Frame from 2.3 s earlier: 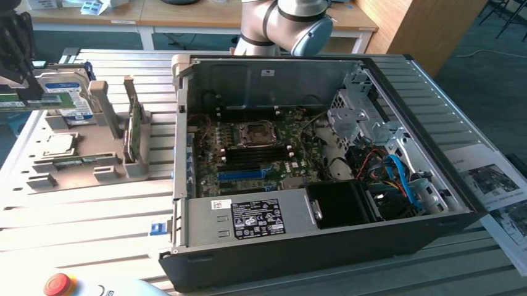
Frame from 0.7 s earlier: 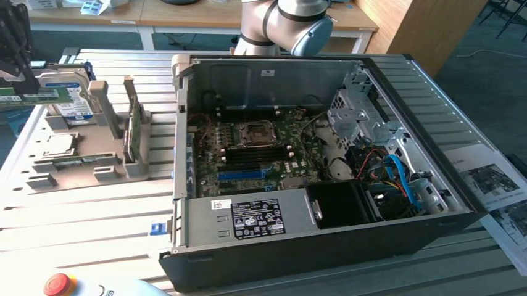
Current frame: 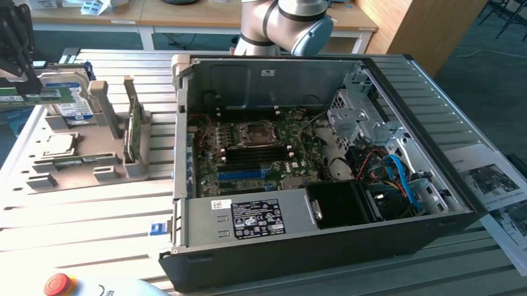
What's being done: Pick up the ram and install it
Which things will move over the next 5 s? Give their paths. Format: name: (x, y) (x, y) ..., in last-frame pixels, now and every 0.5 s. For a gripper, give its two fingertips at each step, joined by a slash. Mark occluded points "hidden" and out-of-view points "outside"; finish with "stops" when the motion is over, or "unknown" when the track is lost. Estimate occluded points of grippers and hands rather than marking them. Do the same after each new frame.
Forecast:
green RAM stick: (12, 97) (16, 97) (20, 97) (26, 98) (33, 98) (40, 99) (47, 99) (54, 100) (61, 100) (67, 100) (73, 100)
gripper: (35, 93)/(34, 94) (38, 93)/(37, 94) (42, 94)/(41, 95) (46, 94)/(46, 95) (51, 95)/(51, 96) (58, 95)/(58, 96) (66, 96)/(66, 97) (75, 96)/(74, 97) (83, 97)/(83, 97) (90, 97)/(90, 98) (93, 97)/(93, 98)

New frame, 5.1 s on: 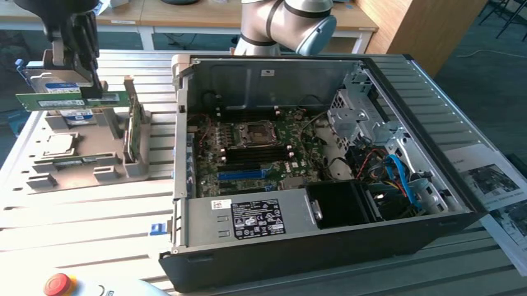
green RAM stick: (74, 100) (74, 100) (73, 99) (72, 98) (77, 98) (84, 98) (93, 98) (103, 99) (113, 99) (123, 99) (132, 99)
gripper: (93, 97)/(93, 98) (93, 96)/(93, 97) (92, 95)/(92, 96) (92, 95)/(92, 95) (95, 95)/(95, 95) (102, 95)/(101, 96) (110, 95)/(110, 96) (119, 95)/(119, 96) (129, 96)/(129, 97) (139, 96)/(139, 97) (148, 96)/(148, 97)

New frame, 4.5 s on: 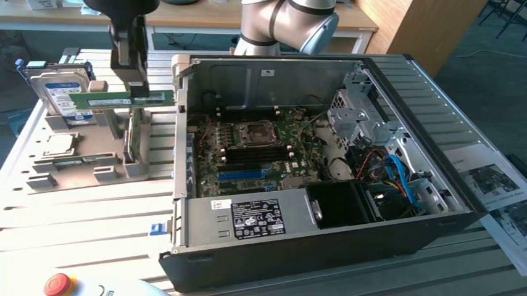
green RAM stick: (123, 99) (132, 99) (141, 99) (151, 100) (160, 100) (169, 100) (178, 100) (187, 100) (195, 101) (204, 101) (213, 101)
gripper: (139, 96)/(139, 97) (148, 96)/(148, 97) (157, 96)/(157, 97) (166, 96)/(166, 97) (175, 97)/(175, 97) (184, 97)/(184, 98) (193, 97)/(193, 98) (201, 97)/(201, 98) (210, 97)/(210, 98) (219, 97)/(219, 98) (228, 97)/(228, 98)

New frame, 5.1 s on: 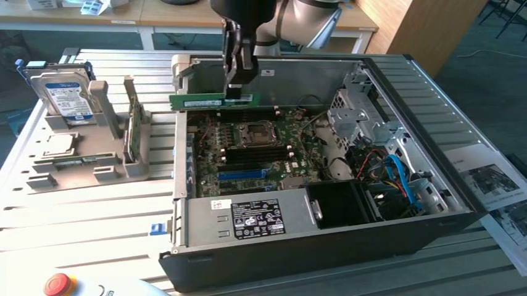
green RAM stick: (215, 101) (224, 101) (232, 101) (240, 102) (249, 102) (256, 102) (263, 101) stops
gripper: (230, 97)/(230, 98) (238, 97)/(238, 98) (247, 97)/(247, 98) (255, 97)/(255, 98) (263, 97)/(264, 98) (271, 97)/(271, 98) (278, 97)/(278, 98) stops

